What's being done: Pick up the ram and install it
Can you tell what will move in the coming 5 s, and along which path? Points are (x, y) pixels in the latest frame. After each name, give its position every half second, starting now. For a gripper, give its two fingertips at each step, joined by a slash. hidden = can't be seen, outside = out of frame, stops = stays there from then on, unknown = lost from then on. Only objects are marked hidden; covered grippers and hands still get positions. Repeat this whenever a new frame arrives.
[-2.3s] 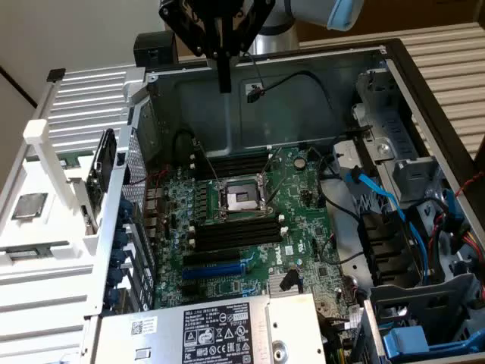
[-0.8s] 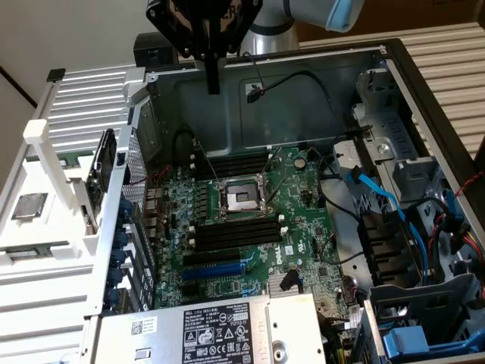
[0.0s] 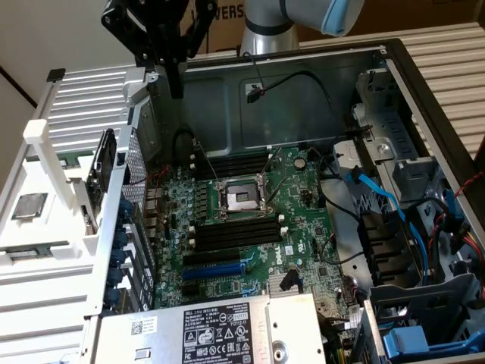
black robot gripper: (174, 98)/(180, 97) (153, 100)/(160, 99) (133, 102)/(139, 102) (110, 105)/(116, 104) (89, 108)/(95, 107) (69, 111)/(75, 110) (55, 112)/(62, 111) (42, 113)/(48, 112) (28, 114)/(35, 113) (15, 115)/(21, 114) (7, 116)/(14, 116)

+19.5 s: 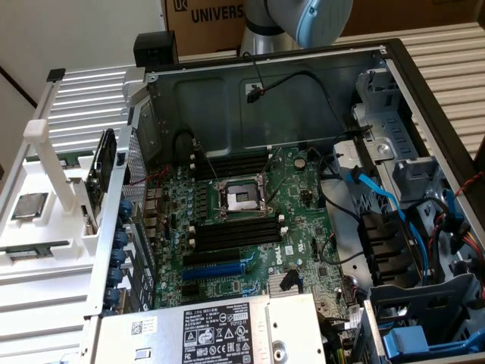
black robot gripper: outside (2, 190)/(5, 185) (5, 199)/(8, 194) (9, 209)/(12, 204) (11, 217)/(14, 212) (15, 224)/(18, 219) (19, 231)/(22, 226) (21, 234)/(23, 229) stops

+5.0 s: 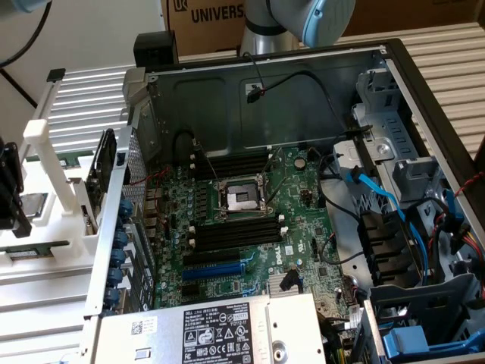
black robot gripper: (23, 236)/(25, 231) (22, 240)/(26, 228) (22, 242)/(27, 226) (23, 245)/(28, 229) (24, 248)/(29, 232) (27, 251)/(32, 236) (31, 253)/(35, 238) (34, 253)/(39, 238) stops

